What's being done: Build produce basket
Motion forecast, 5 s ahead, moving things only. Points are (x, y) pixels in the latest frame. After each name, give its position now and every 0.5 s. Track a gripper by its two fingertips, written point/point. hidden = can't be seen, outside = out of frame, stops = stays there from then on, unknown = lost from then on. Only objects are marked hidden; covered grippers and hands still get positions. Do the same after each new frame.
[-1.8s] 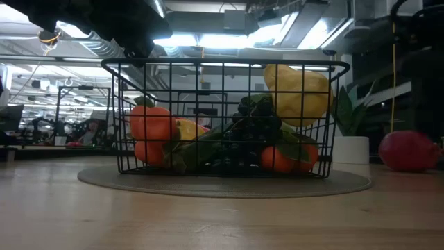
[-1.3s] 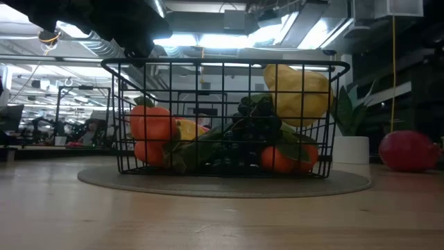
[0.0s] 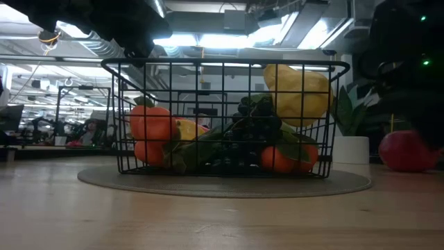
red pomegranate: (409, 151) (408, 151) (405, 151) (402, 151) (401, 151) (401, 151) (401, 151) (397, 151) (394, 151) (357, 111) (310, 61)
robot's right gripper: (432, 156)/(442, 152) (440, 153)/outside (432, 155)/(440, 150) (428, 155)/(438, 150) (420, 154)/(434, 147) (421, 157)/(436, 149) (421, 163)/(434, 155) (420, 165)/(429, 160) (419, 161)/(420, 161) (409, 153)/(409, 153) (329, 78)/(329, 78)

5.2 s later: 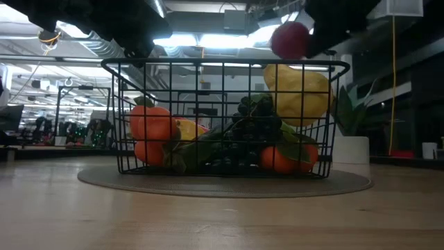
red pomegranate: (291, 41) (252, 24) (234, 44) (229, 103) (228, 115) (230, 115) (234, 115) stops
black wire basket: (225, 118) (225, 118) (225, 118) (225, 118) (225, 118) (228, 118) (232, 118) stops
round woven placemat: (225, 180) (225, 180) (225, 180) (225, 180) (225, 180) (230, 180) (236, 180) stops
robot's left gripper: (171, 30)/(168, 25) (171, 30)/(168, 25) (171, 31)/(168, 26) (171, 30)/(168, 26) (171, 30)/(168, 26) (171, 30)/(168, 26) (171, 31)/(168, 26) (171, 31)/(168, 26) (171, 30)/(168, 26) (169, 28)/(166, 23) (164, 1)/outside
robot's right gripper: (309, 61)/(309, 61) (275, 51)/(275, 51) (257, 64)/(257, 64) (255, 65)/(256, 66) (263, 74)/(264, 73) (297, 126)/(295, 124) (295, 101)/(292, 100) (300, 49)/(295, 48) outside (380, 103)/(374, 107) (323, 116)/(323, 117)

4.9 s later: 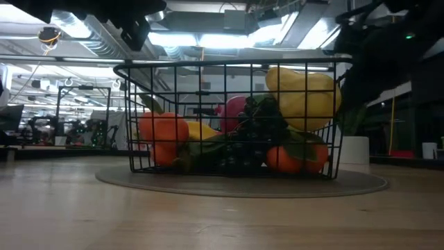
red pomegranate: (237, 115) (230, 116) (225, 116) stops
black wire basket: (235, 118) (228, 118) stops
round woven placemat: (241, 180) (233, 179) (228, 178) stops
robot's left gripper: (164, 1)/outside (165, 3)/outside (163, 3)/outside (139, 42)/(135, 39) (132, 55)/(130, 53) (124, 70)/(121, 67) (112, 76)/(109, 73) (103, 67)/(100, 64) stops
robot's right gripper: (333, 118)/(332, 119) (308, 114)/(310, 114) (303, 108)/(305, 109) (314, 56)/(314, 61) (319, 50)/(319, 55) (324, 57)/(324, 62) (324, 57)/(323, 62) (325, 59)/(324, 63) (326, 60)/(325, 64) (334, 86)/(331, 89) (357, 76)/(348, 81)

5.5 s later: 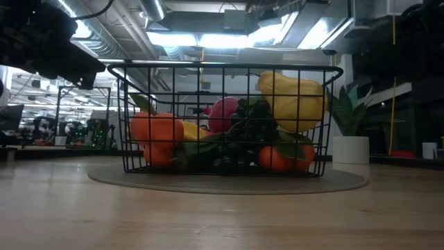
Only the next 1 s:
robot's right gripper: (362, 69)/(355, 73) (359, 60)/(352, 64) (359, 59)/(352, 64)

